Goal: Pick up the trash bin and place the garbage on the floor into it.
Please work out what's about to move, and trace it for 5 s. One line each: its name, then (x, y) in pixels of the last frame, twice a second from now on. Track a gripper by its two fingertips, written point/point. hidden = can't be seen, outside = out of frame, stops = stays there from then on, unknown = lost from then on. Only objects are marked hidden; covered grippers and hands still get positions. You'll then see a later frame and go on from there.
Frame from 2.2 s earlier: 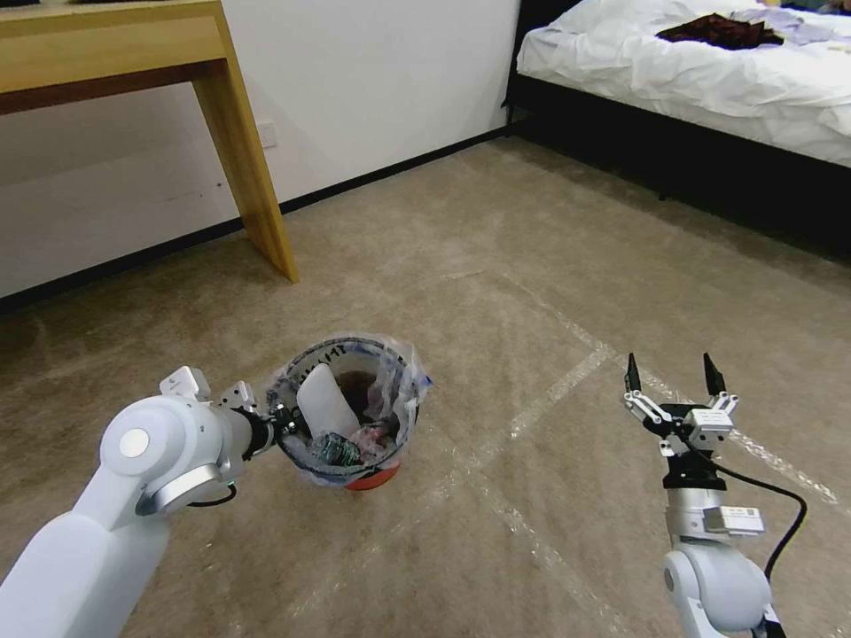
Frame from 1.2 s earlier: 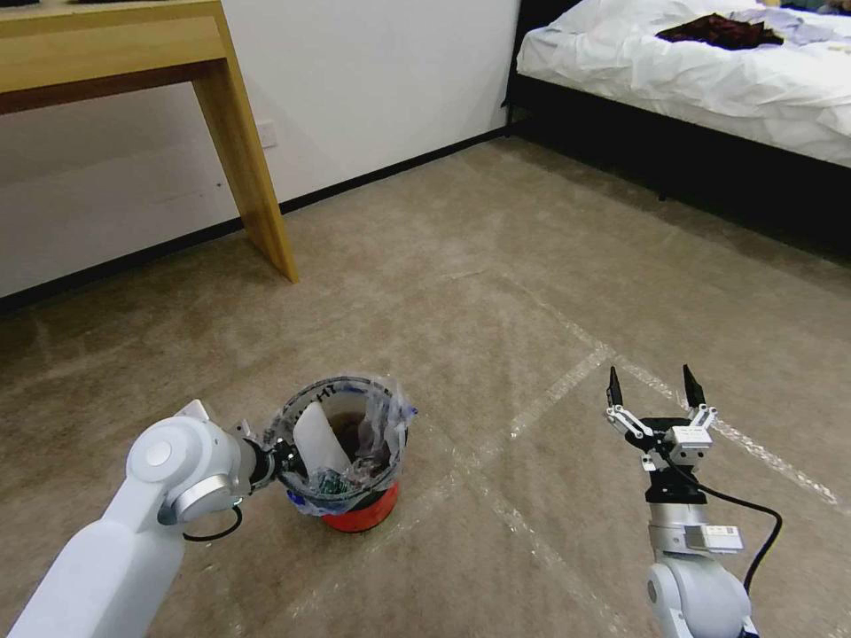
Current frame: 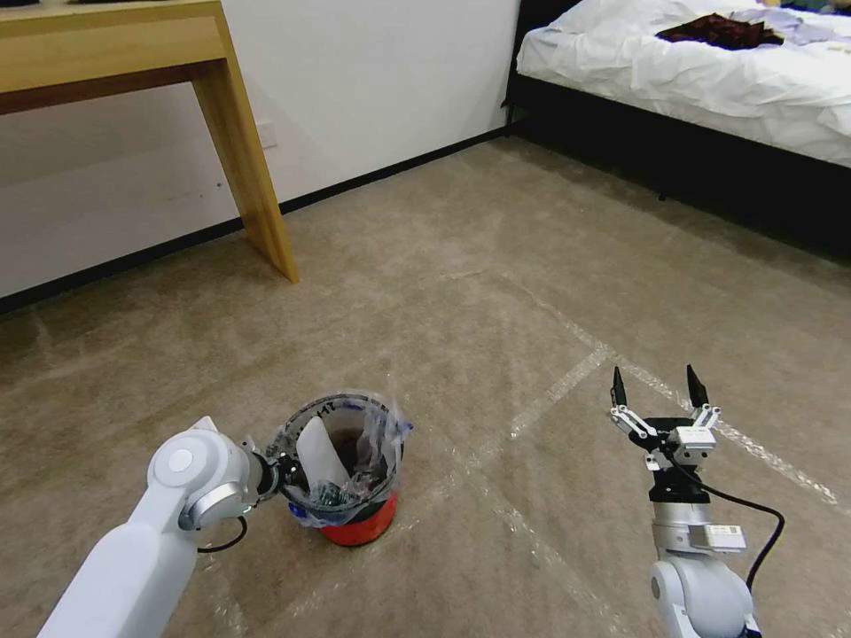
robot's left gripper: (295, 482)/(295, 481) (284, 495)/(306, 477) (264, 505)/(309, 467) (251, 493)/(300, 456) (209, 448)/(266, 418) (192, 345)/(259, 336) (192, 359)/(258, 350) stops
robot's right gripper: (692, 370)/(620, 371) (692, 371)/(620, 372) (692, 370)/(620, 371) (688, 368)/(617, 370) (690, 363)/(619, 364) (715, 354)/(645, 345) (714, 342)/(645, 336) stops

